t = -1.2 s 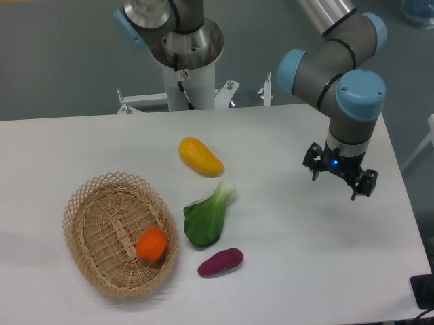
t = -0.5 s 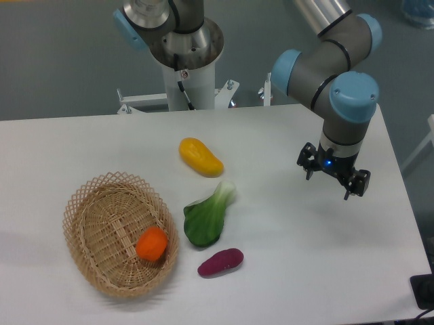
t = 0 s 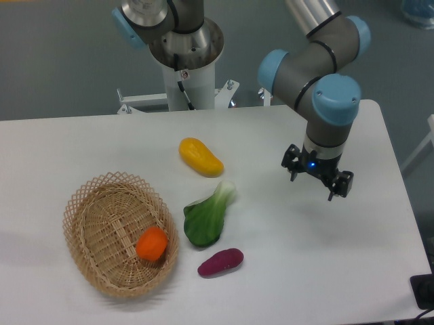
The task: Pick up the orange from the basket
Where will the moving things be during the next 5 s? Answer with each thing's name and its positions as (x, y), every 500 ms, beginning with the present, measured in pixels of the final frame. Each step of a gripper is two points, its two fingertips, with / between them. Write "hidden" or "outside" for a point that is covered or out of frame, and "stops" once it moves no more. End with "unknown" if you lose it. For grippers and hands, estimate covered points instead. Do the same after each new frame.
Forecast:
orange: (151, 244) (151, 244) (151, 244) (151, 244) (151, 244) (150, 245) (146, 247) (142, 249) (151, 246) (189, 236) (241, 221)
gripper: (327, 197)/(293, 180) (285, 216)/(250, 200) (244, 232)/(208, 217) (209, 243)/(173, 228) (176, 246)/(141, 230) (166, 246)/(133, 229) (162, 247)/(136, 232) (154, 247)/(137, 238) (156, 242)/(147, 238) (191, 230)/(181, 227) (257, 216)/(247, 212)

